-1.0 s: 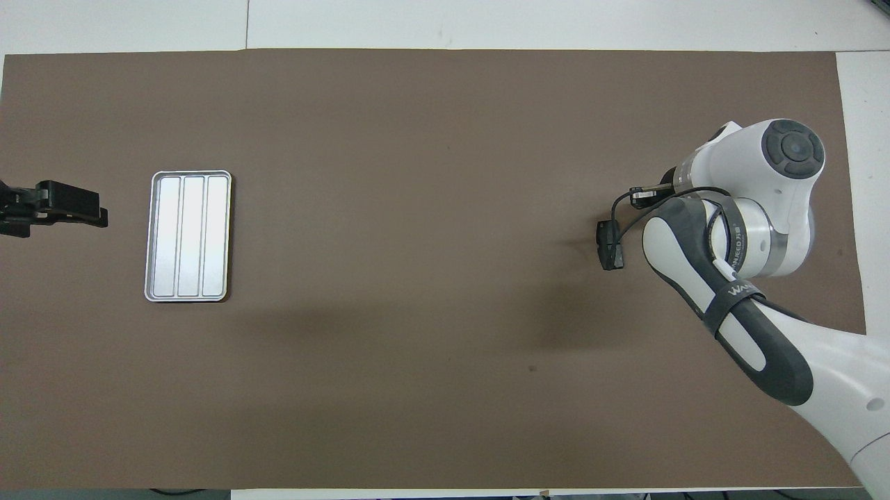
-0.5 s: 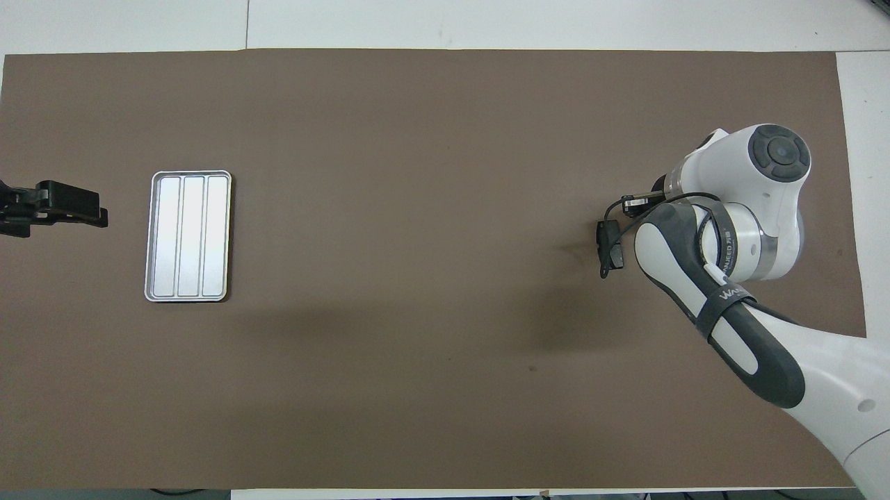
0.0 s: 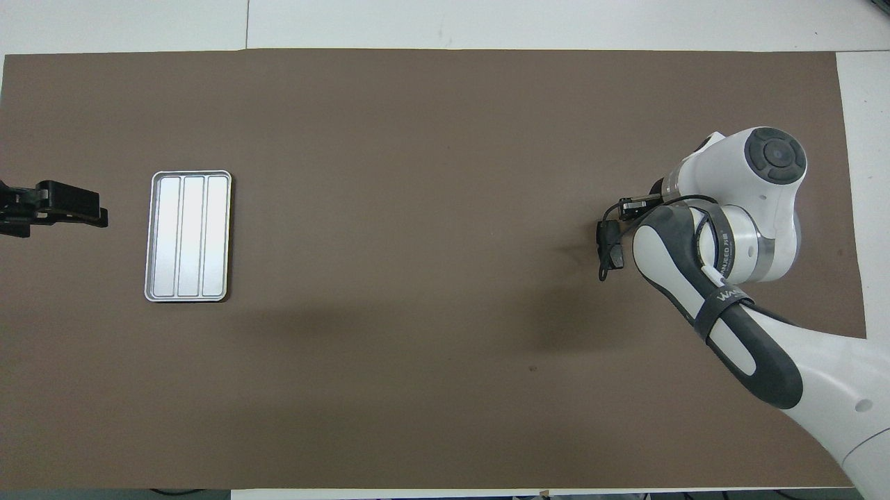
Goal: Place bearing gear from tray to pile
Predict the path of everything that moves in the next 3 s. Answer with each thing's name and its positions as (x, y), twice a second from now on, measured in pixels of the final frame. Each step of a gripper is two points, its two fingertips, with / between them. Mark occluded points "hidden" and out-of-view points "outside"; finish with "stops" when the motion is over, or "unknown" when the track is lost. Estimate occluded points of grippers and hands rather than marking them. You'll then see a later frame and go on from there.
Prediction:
robot's right gripper: (649, 211)/(625, 213) (674, 185)/(647, 186) (740, 157)/(697, 159) (887, 178)/(802, 180) outside/(830, 215) outside/(828, 235) outside/(830, 242)

